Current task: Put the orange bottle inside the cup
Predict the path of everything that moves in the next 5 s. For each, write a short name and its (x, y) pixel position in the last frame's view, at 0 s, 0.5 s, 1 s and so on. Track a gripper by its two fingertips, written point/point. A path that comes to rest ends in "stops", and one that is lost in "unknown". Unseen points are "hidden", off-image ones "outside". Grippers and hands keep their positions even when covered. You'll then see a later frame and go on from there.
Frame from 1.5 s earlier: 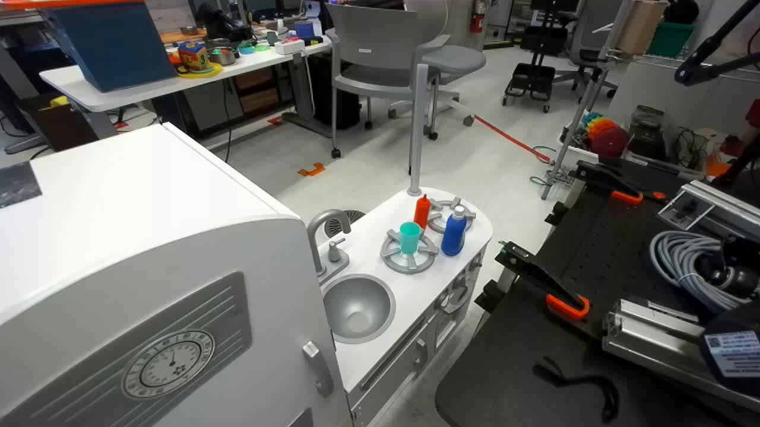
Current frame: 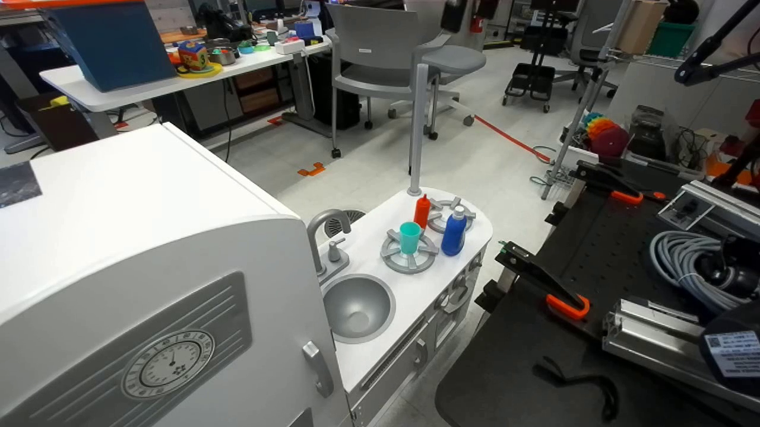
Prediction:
orange bottle: (422, 213) (422, 213) (422, 213) (422, 213) (422, 213) (422, 213) (412, 212) (398, 209) (402, 210) (408, 211) (412, 205)
gripper: (483, 18)/(451, 31) (451, 87)/(418, 99) (435, 142)/(401, 150) (427, 181)/(396, 189) (433, 202)/(402, 211) (431, 208)/(411, 214) (420, 210)/(407, 213) (405, 205)/(390, 208) (412, 206)/(398, 211) (417, 208)/(403, 213) (420, 200)/(406, 205)

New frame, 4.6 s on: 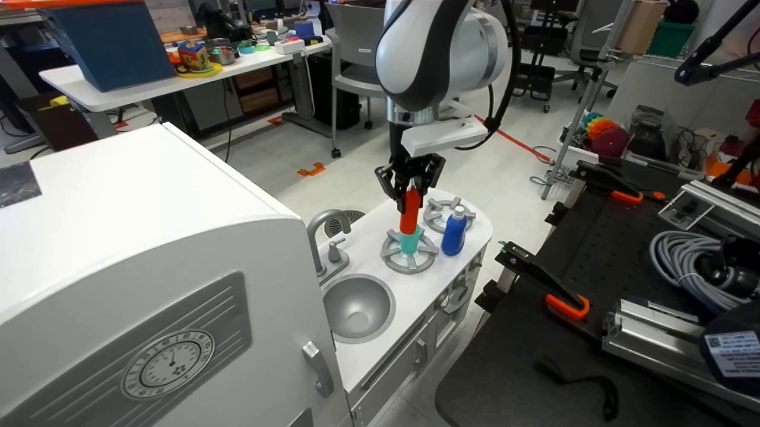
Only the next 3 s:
orange bottle: (410, 211) (413, 203) (414, 210) (410, 219) (410, 225) (410, 230) (410, 232)
gripper: (418, 207)/(403, 212) (421, 198)/(406, 203) (423, 206)/(409, 210) (418, 215)/(404, 220) (422, 218)/(398, 226) (431, 218)/(398, 230) unknown

